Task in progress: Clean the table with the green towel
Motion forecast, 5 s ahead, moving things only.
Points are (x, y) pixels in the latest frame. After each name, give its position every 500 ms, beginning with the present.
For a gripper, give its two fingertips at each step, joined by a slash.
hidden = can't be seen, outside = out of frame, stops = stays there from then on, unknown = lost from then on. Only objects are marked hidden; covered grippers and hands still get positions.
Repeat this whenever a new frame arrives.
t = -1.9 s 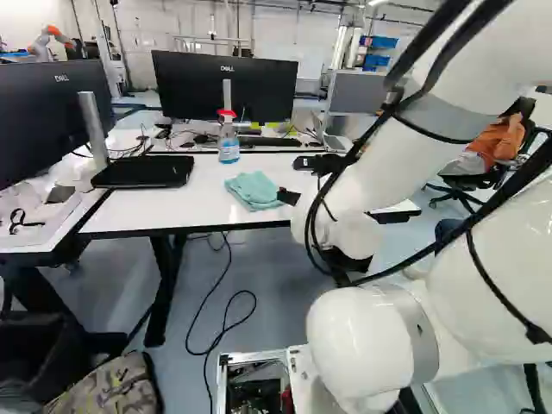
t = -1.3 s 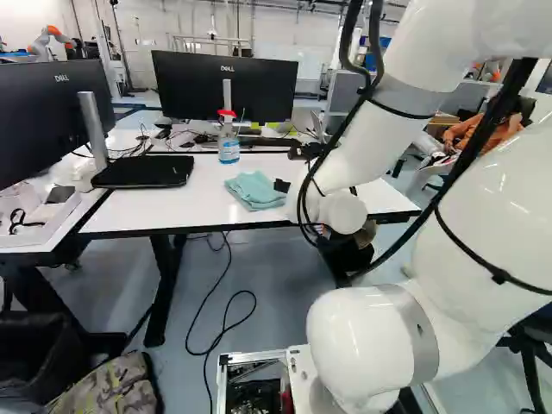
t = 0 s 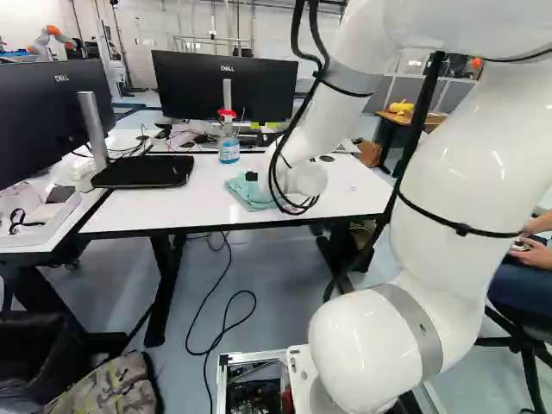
green towel: (255, 191) (255, 191) (255, 191) (256, 190) (256, 188) (257, 185) (264, 177) (274, 174) (282, 172) (289, 170) (292, 171)
robot's right gripper: (251, 176)/(283, 173) (241, 182)/(273, 178) (237, 187)/(269, 183) (239, 187)/(266, 183) (250, 186)/(254, 185) (250, 176)/(254, 176) (257, 164)/(260, 164) (269, 162)/(272, 162) (277, 159)/(280, 159) (286, 159)/(289, 159) (289, 162)/(292, 162)

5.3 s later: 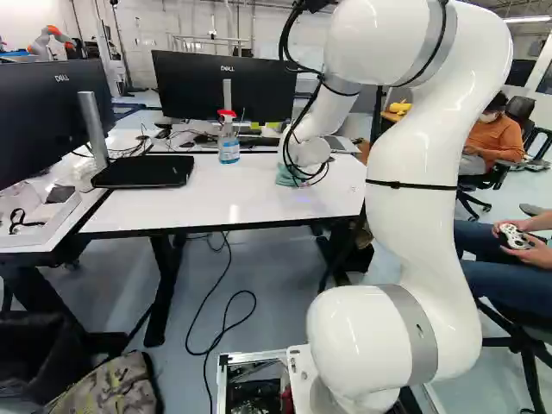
green towel: (293, 172) (293, 173) (293, 173) (295, 172) (301, 171) (309, 170) (317, 170) (316, 171) (312, 173) (308, 174) (302, 173)
robot's right gripper: (289, 164)/(292, 164) (289, 169)/(292, 169) (289, 170)/(292, 170) (290, 170)/(293, 170) (299, 168)/(302, 168) (309, 167)/(312, 167) (319, 167)/(322, 167) (320, 170)/(323, 170) (311, 171)/(314, 171) (301, 172)/(304, 172) (291, 171)/(294, 171)

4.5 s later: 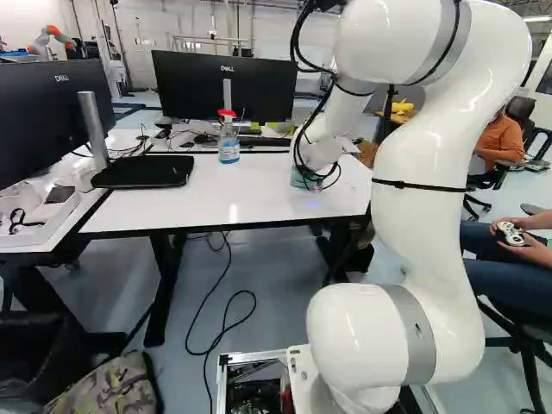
green towel: (308, 174) (302, 173) (297, 172) (301, 169) (308, 168) (315, 172) (311, 174) (306, 175) (296, 175) (293, 174) (292, 173)
robot's right gripper: (301, 172)/(304, 172) (291, 171)/(294, 171) (291, 167)/(294, 167) (300, 165)/(303, 165) (310, 165)/(313, 165) (315, 168)/(318, 169) (308, 171)/(311, 171) (298, 171)/(301, 172) (288, 172)/(291, 172) (283, 169)/(286, 169) (283, 166)/(286, 166)

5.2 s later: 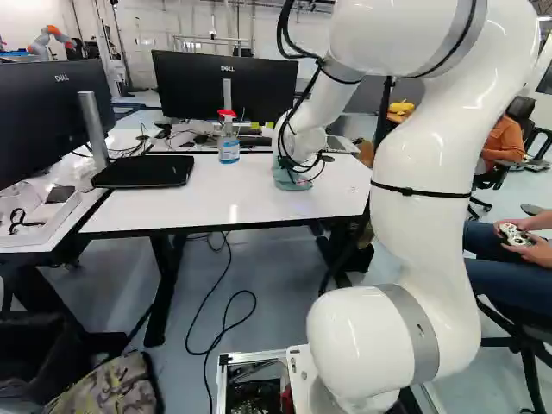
green towel: (292, 173) (291, 176) (291, 178) (298, 183) (310, 182) (322, 183) (332, 184) (339, 186) stops
robot's right gripper: (283, 168)/(286, 168) (283, 172)/(286, 172) (285, 169)/(288, 169) (293, 173)/(297, 173) (306, 171)/(309, 172) (318, 171)/(322, 171) (331, 172)/(334, 172) (336, 175)/(340, 176) (335, 179)/(339, 180) (335, 184)/(339, 185) (335, 188)/(338, 188)

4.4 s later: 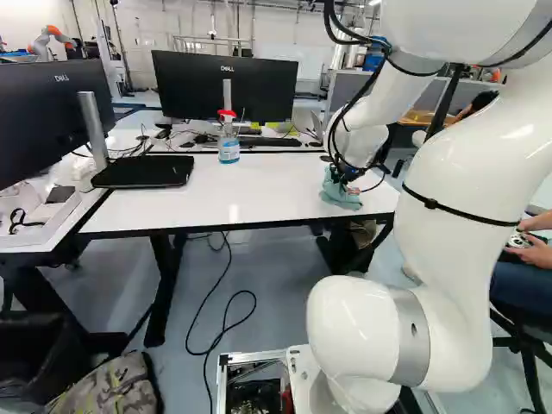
robot's right gripper: (335, 184)/(339, 185) (335, 188)/(338, 188) (335, 187)/(339, 188) (341, 183)/(345, 184) (349, 180)/(352, 181) (356, 184)/(360, 185) (350, 188)/(353, 188) (340, 190)/(344, 190) (334, 184)/(337, 185) (339, 180)/(342, 181) (345, 179)/(348, 179)

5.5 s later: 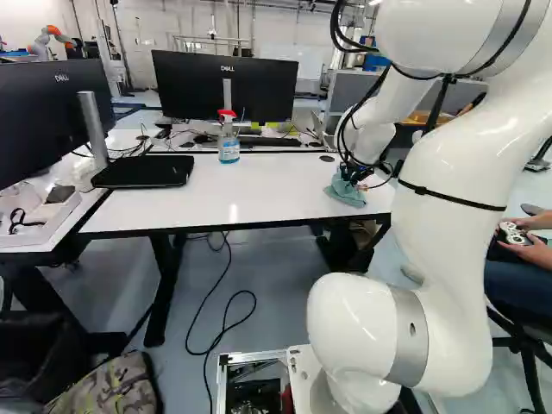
green towel: (345, 189) (343, 191) (340, 193) (336, 193) (332, 194) (332, 194) (338, 192) (345, 190) stops
robot's right gripper: (345, 184)/(348, 184) (342, 189)/(346, 190) (331, 188)/(335, 188) (330, 183)/(333, 184) (325, 186)/(329, 187) (327, 183)/(331, 184) (337, 179)/(340, 179) (347, 177)/(350, 178) (351, 181)/(355, 181) (351, 184)/(354, 184) (350, 186)/(354, 187)

